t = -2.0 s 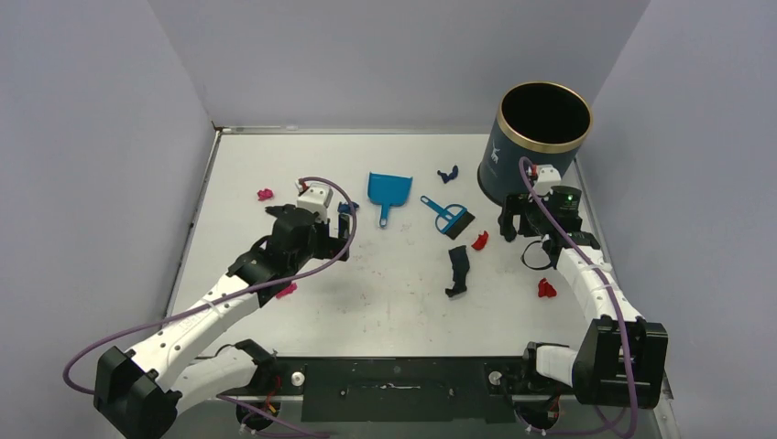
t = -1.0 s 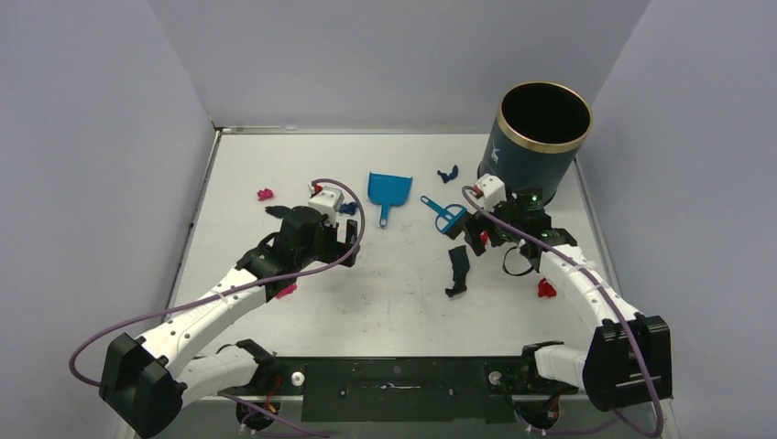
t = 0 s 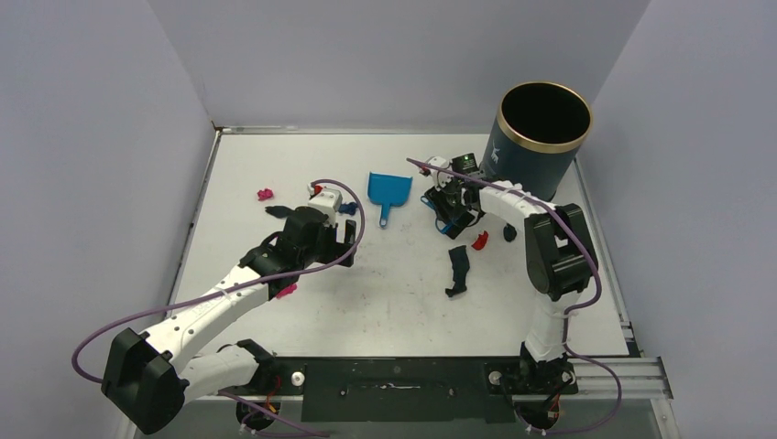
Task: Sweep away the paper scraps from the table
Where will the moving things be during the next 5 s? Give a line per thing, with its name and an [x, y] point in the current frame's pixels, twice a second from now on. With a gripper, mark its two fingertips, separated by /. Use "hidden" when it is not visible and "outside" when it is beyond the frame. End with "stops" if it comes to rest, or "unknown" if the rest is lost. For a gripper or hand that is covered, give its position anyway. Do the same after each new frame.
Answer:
blue hand brush: [450, 217] [450, 217] [445, 217] [442, 217] [427, 247] [418, 283] [418, 283] [419, 281] [413, 279] stops
robot's left gripper: [324, 241]/[355, 247] [324, 240]/[355, 247] [323, 240]/[354, 247] [325, 240]/[356, 248] [359, 259]/[375, 286] [386, 284]/[390, 309] [392, 282]/[393, 293] [393, 291]/[394, 291] [377, 287]/[377, 287] stops
robot's right gripper: [438, 218]/[446, 211] [434, 225]/[440, 220] [435, 228]/[437, 226] [441, 232]/[441, 232] [435, 272]/[435, 272] [435, 297]/[435, 297] [436, 303]/[435, 302] [436, 305]/[434, 294] [434, 285]/[433, 253] [425, 284]/[422, 260] [423, 282]/[423, 280]

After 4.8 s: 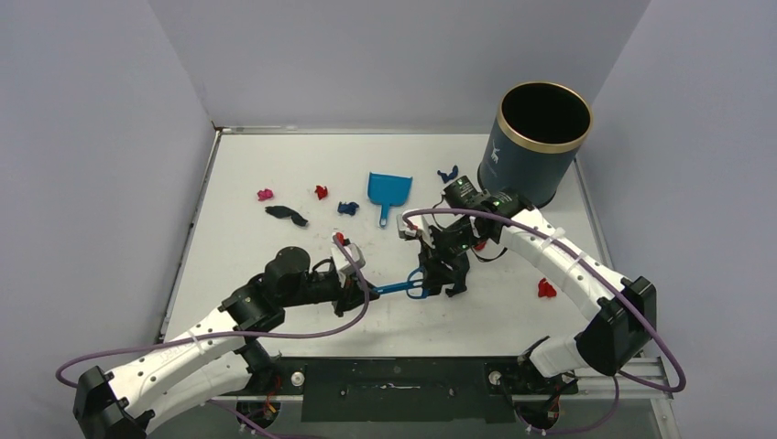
blue hand brush: [409, 285] [411, 280] [412, 279] [414, 280] [400, 267] [334, 229] [274, 218] [275, 219] [280, 218] [284, 219] [317, 225]
blue dustpan: [388, 194] [388, 194] [388, 194] [388, 194] [388, 194] [388, 194] [388, 194] [388, 194] [387, 193] [393, 187] [424, 186]
robot's left gripper: [379, 293]/[380, 293] [369, 263]/[382, 284] [386, 265]/[389, 270] [387, 269]/[389, 273] [388, 273]/[388, 274] [306, 234]/[307, 235] [266, 235]/[267, 234] [270, 234]/[271, 234] [273, 234]/[274, 234] [277, 234]/[278, 234] [290, 233]/[291, 233]
robot's right gripper: [423, 287]/[421, 274] [424, 278]/[424, 277] [423, 282]/[423, 280] [422, 282]/[422, 280] [423, 286]/[421, 273] [405, 230]/[423, 211] [367, 224]/[389, 211] [374, 219]/[390, 213] [387, 221]/[397, 217] [401, 219]/[405, 217] [443, 201]/[447, 198]

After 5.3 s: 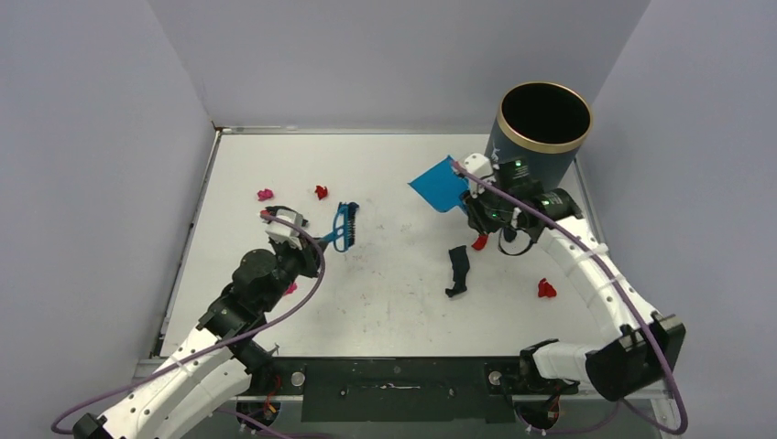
blue hand brush: [341, 229] [434, 248] [495, 231] [516, 231] [466, 230] [383, 224] [384, 213] [424, 246] [450, 258] [468, 265] [454, 247]
blue dustpan: [444, 188] [518, 141] [563, 126] [551, 148] [533, 183] [514, 218] [511, 269] [516, 298] [502, 295] [489, 291] [477, 282]
long black paper scrap: [458, 270] [458, 270] [458, 270] [458, 270] [458, 270] [458, 270] [458, 270] [459, 272] [466, 281] [473, 287] [473, 283]
elongated red paper scrap: [480, 240] [480, 240] [480, 240] hidden [467, 242] [393, 248] [371, 252] stops
small black paper wad: [510, 232] [510, 232] [510, 232] [505, 230] [479, 224] [412, 221] stops
robot's left gripper: [325, 240]/[326, 240] [411, 251]/[411, 252] [478, 233]/[479, 233] [513, 233]/[514, 233] [450, 227]/[451, 226] [347, 214]/[348, 214] [371, 205]/[372, 205] [417, 230]/[418, 230] [432, 233]/[433, 233] [466, 250]/[467, 250] [450, 230]/[451, 230]
robot's right gripper: [471, 224]/[476, 220] [532, 193]/[539, 190] [565, 183]/[572, 182] [560, 204]/[567, 202] [554, 235]/[560, 232] [538, 261]/[543, 257] [552, 299]/[556, 293] [560, 313]/[562, 307] [545, 304]/[547, 299] [531, 307]/[533, 302] [517, 301]/[519, 295]

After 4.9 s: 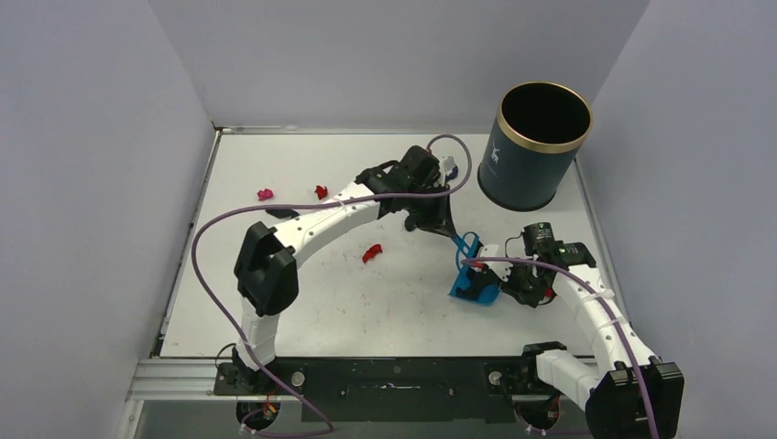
blue hand brush: [467, 250] [394, 232] [372, 237] [359, 246] [399, 259] [410, 230] [425, 179] [455, 156] [431, 182] [395, 210] [362, 201]
blue dustpan: [478, 283] [468, 280] [446, 281] [426, 281] [420, 279] [431, 266] [459, 257] [469, 263] [471, 264] [468, 266] [455, 273]
long black paper scrap: [476, 284] [460, 282] [437, 282] [415, 283] [416, 280] [435, 271] [464, 264] [475, 269] [477, 270] [474, 273] [460, 281]
elongated red paper scrap: [371, 252] [371, 252] [371, 252] [371, 252] [409, 266] [430, 254] [461, 246] [471, 252] [474, 253] [469, 254] [451, 261]
small black paper wad: [412, 221] [412, 221] [412, 221] [412, 221] [412, 221] [412, 221] [412, 221] [412, 221] [412, 221] [405, 232] [388, 256]
curved dark blue paper scrap: [448, 175] [448, 175] [448, 175] [448, 175] [448, 175] [448, 175] [448, 175] [448, 175] [424, 193] [394, 221] [375, 243]
robot's left gripper: [454, 234]/[455, 234] [391, 215]/[392, 215] [341, 218]/[342, 219] [368, 231]/[369, 231] [398, 243]/[399, 243] [405, 220]/[406, 220] [413, 162]/[413, 163] [444, 153]/[444, 152] [430, 173]/[430, 172] [372, 239]/[373, 238] [350, 206]/[351, 206]
robot's right gripper: [519, 301]/[520, 296] [508, 298]/[510, 293] [480, 294]/[482, 289] [467, 297]/[468, 293] [460, 296]/[461, 291] [467, 288]/[469, 284] [496, 281]/[499, 277] [506, 291]/[509, 288] [507, 291]/[510, 287] [509, 288]/[512, 284] [494, 293]/[496, 288]

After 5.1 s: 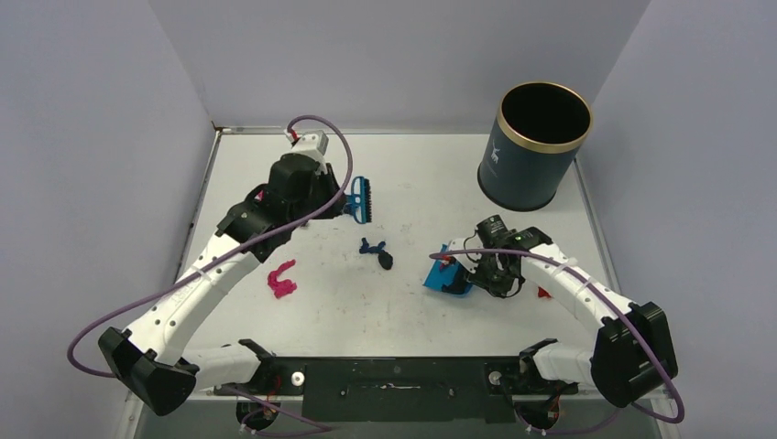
blue hand brush: [357, 200] [329, 249] [365, 248] [400, 243] [346, 226] [333, 217] [335, 219] [337, 220] [340, 221] stops
blue dustpan: [453, 274] [444, 288] [431, 279] [426, 274] [426, 265] [424, 231] [447, 185] [488, 142] [554, 98] [577, 89] [575, 81]
long black paper scrap: [458, 283] [450, 293] [437, 285] [430, 279] [431, 272] [430, 239] [452, 193] [491, 151] [551, 107] hidden hidden
elongated red paper scrap: [448, 262] [433, 274] [412, 257] [424, 264] [428, 259] [427, 225] [452, 176] [467, 149] hidden hidden hidden
small black paper wad: [385, 260] [385, 260] [388, 260] [415, 269] [416, 269] [414, 237] [437, 190] [476, 146] [539, 100] hidden hidden
curved dark blue paper scrap: [371, 246] [372, 246] [378, 249] [412, 260] [423, 264] [421, 232] [444, 185] [484, 141] [546, 97] hidden hidden
robot's left gripper: [344, 199]/[345, 199] [331, 234]/[332, 235] [371, 237]/[372, 237] [390, 229]/[391, 229] [336, 223]/[337, 224] [323, 216]/[324, 216] [325, 217]/[326, 217] [328, 218]/[329, 218] [330, 219]/[331, 219] stops
robot's right gripper: [493, 294]/[495, 289] [486, 303]/[488, 299] [470, 293]/[471, 288] [465, 292]/[467, 287] [465, 286]/[467, 281] [466, 257]/[468, 252] [486, 206]/[488, 201] [511, 182]/[514, 178] [566, 147]/[572, 145] [592, 135]/[598, 133] [590, 130]/[595, 126]

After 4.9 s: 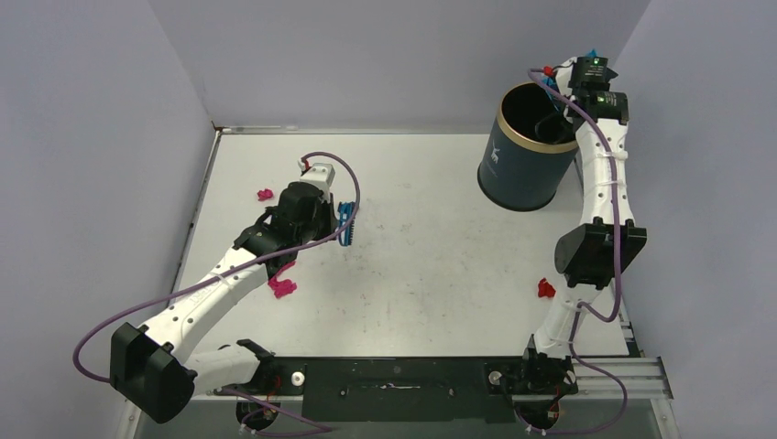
blue hand brush: [344, 223] [344, 223] [345, 224] [345, 224] [345, 224] [340, 220] [307, 193] [281, 183] [285, 170] hidden hidden
blue dustpan: [574, 80] [577, 83] [578, 82] [571, 87] [482, 147] [455, 231] [445, 262] [424, 253] [425, 249] [437, 245] [501, 172]
robot's left gripper: [335, 222]/[336, 222] [335, 222]/[336, 222] [336, 223]/[336, 223] [336, 223]/[337, 223] [337, 223]/[338, 223] [335, 222]/[336, 222] [304, 199]/[305, 199] [292, 182]/[293, 182] [294, 169]/[295, 170] [317, 173]/[318, 173] [374, 203]/[375, 203]
robot's right gripper: [592, 130]/[598, 127] [596, 127]/[601, 123] [606, 118]/[609, 112] [606, 119]/[610, 114] [523, 137]/[526, 132] [495, 259]/[496, 253] [482, 279]/[484, 275] [458, 273]/[462, 265] [457, 274]/[465, 261] [469, 268]/[471, 265] [526, 202]/[530, 198]

